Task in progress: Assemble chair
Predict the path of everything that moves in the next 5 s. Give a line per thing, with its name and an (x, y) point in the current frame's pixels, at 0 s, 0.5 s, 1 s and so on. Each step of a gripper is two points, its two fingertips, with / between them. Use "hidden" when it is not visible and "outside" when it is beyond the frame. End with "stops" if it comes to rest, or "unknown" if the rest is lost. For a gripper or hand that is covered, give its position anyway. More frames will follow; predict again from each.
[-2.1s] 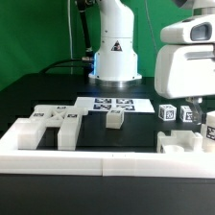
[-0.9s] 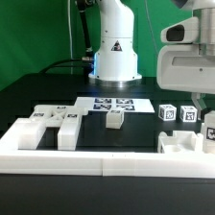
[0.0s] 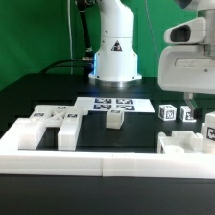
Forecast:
white chair leg: (213, 132) (213, 132) (213, 132) (213, 132) (211, 131) (210, 131) (203, 131) (200, 131) stops
white chair seat: (192, 147) (192, 147) (192, 147) (191, 147) (190, 146) (188, 145) (184, 145) (181, 144) stops
gripper: (201, 119)/outside (203, 122)/outside (205, 123)/outside (208, 123)/outside (211, 122)/outside (203, 120)/outside (193, 119)/(212, 122) (183, 108)/outside (171, 102)/(212, 106) (159, 98)/(198, 101) (121, 96)/(158, 98)

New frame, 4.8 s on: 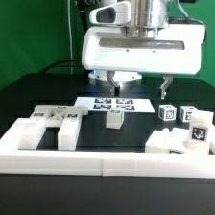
white chair leg: (115, 118) (115, 118) (115, 118) (115, 118) (115, 118) (115, 118) (115, 118) (115, 118) (115, 118) (114, 115) (113, 103)
gripper: (121, 96)/(158, 98) (113, 96)/(149, 98) (96, 103)/(129, 106) (96, 102)/(128, 104) (97, 103)/(129, 105) (98, 104)/(129, 105) (98, 111)/(129, 113) (97, 114)/(127, 116) (101, 117)/(126, 119) (108, 118)/(121, 119) (107, 98)/(121, 99)

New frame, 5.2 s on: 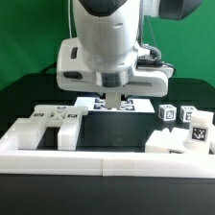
white chair leg: (113, 98) (117, 97) (123, 102) (132, 101) (133, 104) (147, 103) (155, 107) (159, 113) (162, 119) (162, 122) (161, 121)
gripper: (107, 97)/(121, 98) (110, 98)/(124, 99) (113, 101)/(129, 102) (121, 97)/(138, 98) (124, 96)/(142, 97) (145, 98)/(164, 99) (150, 99)/(168, 100) (150, 105)/(168, 107) (154, 110)/(172, 111) (156, 114)/(173, 116) (151, 115)/(177, 117)

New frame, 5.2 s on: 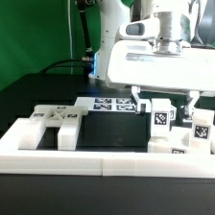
white chair leg: (202, 129) (202, 129) (202, 129) (202, 129) (202, 129) (198, 129) (198, 129) (203, 130) (207, 128) (211, 127) (211, 127)
white chair seat: (183, 143) (183, 143) (183, 143) (183, 143) (183, 143) (180, 143) (180, 143) (184, 143) (188, 143) (191, 143) (191, 143)
white chair leg: (160, 121) (160, 121) (160, 121) (160, 121) (160, 121) (158, 121) (158, 121) (162, 121) (168, 122) (172, 122) (172, 122)
gripper: (147, 114)/(181, 117) (140, 109)/(179, 113) (140, 103)/(179, 106) (145, 107)/(183, 108) (142, 107)/(180, 108) (148, 110)/(171, 110) (150, 110)/(168, 111) (154, 110)/(170, 112) (158, 110)/(171, 113) (164, 111)/(173, 114) (155, 110)/(185, 115)

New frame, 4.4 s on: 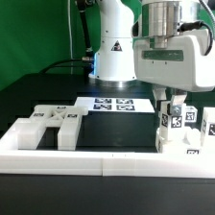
white chair leg: (172, 122) (172, 122) (172, 122) (172, 122) (172, 123) (172, 123) (173, 125) (174, 126) stops
gripper: (164, 111)/(173, 114) (156, 110)/(183, 115) (153, 111)/(192, 114) (153, 112)/(193, 112) (159, 113)/(185, 112) (163, 113)/(180, 113) (166, 114)/(182, 116) (169, 115)/(180, 117) (164, 114)/(185, 118) (154, 114)/(193, 117) (153, 115)/(194, 115)

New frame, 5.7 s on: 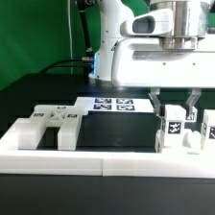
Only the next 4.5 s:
gripper: (160, 115)/(186, 115) (164, 115)/(183, 116) (167, 114)/(184, 116) (173, 114)/(186, 117) (177, 114)/(184, 117) (167, 112)/(193, 119) (158, 113)/(197, 118) (156, 115)/(197, 117) (158, 115)/(192, 116) (167, 115)/(185, 117)

